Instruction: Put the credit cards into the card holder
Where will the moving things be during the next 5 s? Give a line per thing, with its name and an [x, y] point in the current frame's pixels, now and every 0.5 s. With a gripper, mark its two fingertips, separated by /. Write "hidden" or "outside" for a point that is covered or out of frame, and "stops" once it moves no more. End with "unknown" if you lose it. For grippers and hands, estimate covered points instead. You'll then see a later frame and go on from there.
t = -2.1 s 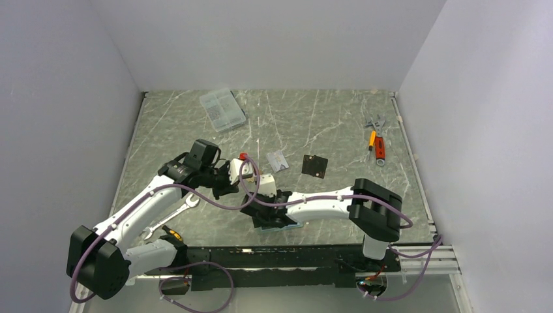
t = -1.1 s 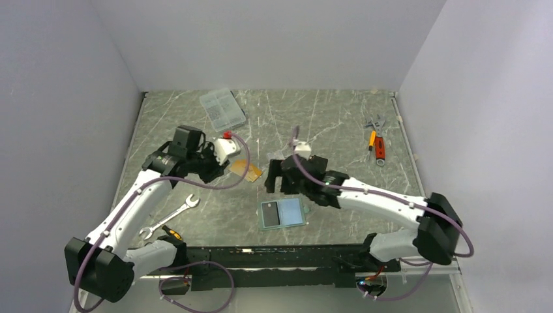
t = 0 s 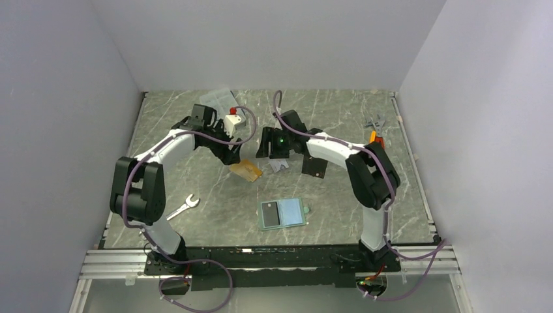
robot's right gripper: [257, 156]/[270, 157] [258, 157]/[269, 159] [254, 168]/[262, 170] [258, 170]/[263, 171] [261, 171]/[261, 171] stops

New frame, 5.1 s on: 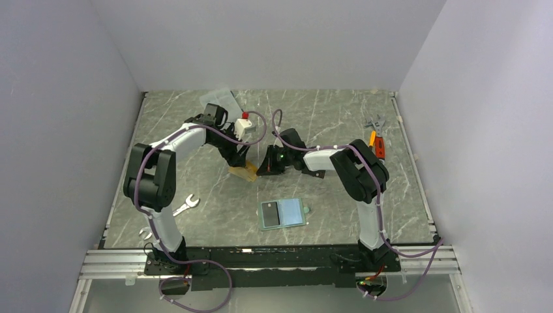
robot's left gripper: [238, 152]/[246, 165] [238, 155]/[247, 165] [238, 159]/[245, 164] [239, 160]/[245, 165] [227, 152]/[234, 157] [227, 157]/[231, 159] [227, 161]/[230, 162] stops
robot's right gripper: [258, 173]/[258, 174] [258, 173]/[258, 173] [258, 174]/[259, 174] [259, 174]/[259, 174] [261, 172]/[261, 172] [252, 157]/[252, 157] [247, 157]/[251, 159] [245, 163]/[249, 165] stops

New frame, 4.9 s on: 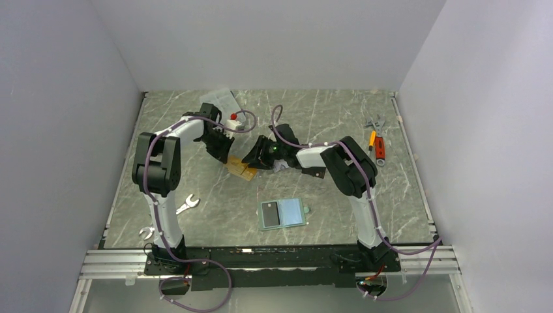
orange credit card: [242, 167] [242, 166] [241, 160] [241, 155] [244, 145] [256, 129] [263, 134] [258, 131] [252, 128] stops
robot's left gripper: [226, 162]/[227, 163] [227, 162]/[227, 163] [228, 163]/[228, 163] [218, 147]/[232, 156] [216, 126]/[230, 135] [227, 123]/[233, 133] [247, 144]/[250, 151] [252, 138]/[254, 140] [249, 132]/[249, 132] [246, 133]/[246, 133] [246, 135]/[246, 135]
robot's right gripper: [243, 161]/[248, 165] [241, 162]/[245, 166] [241, 166]/[241, 166] [242, 164]/[242, 164] [248, 138]/[248, 138] [265, 128]/[265, 128] [272, 134]/[272, 134] [266, 131]/[266, 131] [260, 130]/[260, 130] [256, 136]/[256, 136] [259, 125]/[259, 123]

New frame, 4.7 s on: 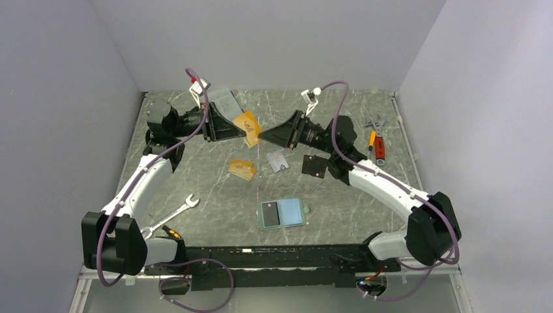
orange credit card: [249, 129] [250, 133] [252, 136] [252, 138] [251, 139] [252, 140] [252, 140] [253, 143] [276, 174] [303, 206] [303, 206]
robot's left gripper: [245, 133]/[245, 133] [247, 138]/[247, 138] [248, 141]/[248, 141] [248, 142]/[248, 142] [248, 143]/[248, 143] [248, 143]/[248, 143] [249, 143]/[249, 143] [249, 144]/[249, 144] [264, 174]/[269, 181] [280, 206]/[279, 225] [275, 208]/[272, 226]
robot's right gripper: [259, 134]/[260, 134] [256, 128]/[257, 127] [258, 127]/[261, 125] [257, 130]/[258, 129] [255, 132]/[257, 130] [255, 132]/[257, 130] [256, 136]/[260, 133] [254, 141]/[254, 140] [287, 182]/[287, 182] [304, 206]/[304, 206] [310, 208]/[310, 208]

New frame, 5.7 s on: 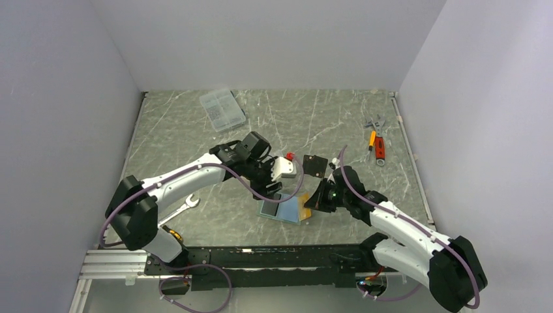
orange credit card: [304, 207] [305, 212] [306, 213] [306, 214] [304, 214] [301, 212] [299, 209] [289, 201] [283, 201] [288, 203] [293, 203]
robot's left gripper: [273, 184]/[274, 199] [263, 192]/[264, 202] [264, 192]/[265, 201] [263, 191]/[264, 201] [261, 194]/[262, 203] [261, 194]/[262, 202] [260, 194]/[261, 201] [257, 190]/[259, 196] [255, 188]/[256, 194] [257, 192]/[257, 198] [259, 198]/[259, 203]
robot's right gripper: [306, 204]/[306, 204] [307, 211]/[307, 211] [308, 211]/[308, 211] [308, 212]/[308, 212] [306, 212]/[306, 212] [302, 211]/[302, 211] [298, 205]/[298, 206] [289, 198]/[290, 198] [283, 198]/[283, 198] [293, 203]/[293, 203] [295, 199]/[295, 199]

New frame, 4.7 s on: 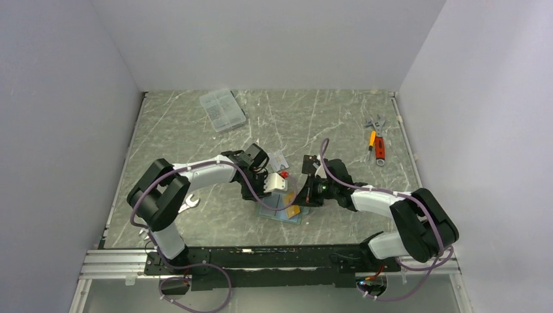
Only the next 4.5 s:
blue-green card holder: [282, 207] [283, 208] [286, 208] [288, 208] [290, 208] [293, 208] stops
robot's left gripper: [258, 195]/[257, 201] [261, 201]/[261, 206] [264, 207]/[263, 211] [265, 210]/[264, 214] [268, 212]/[268, 216] [271, 211]/[271, 214] stops
robot's right gripper: [292, 202]/[293, 202] [296, 197]/[296, 198] [296, 195]/[296, 196] [295, 197]/[295, 197] [297, 198]/[297, 198] [298, 196]/[298, 196] [299, 198]/[299, 198] [299, 198]/[299, 198] [302, 194]/[302, 194] [299, 200]/[299, 200]

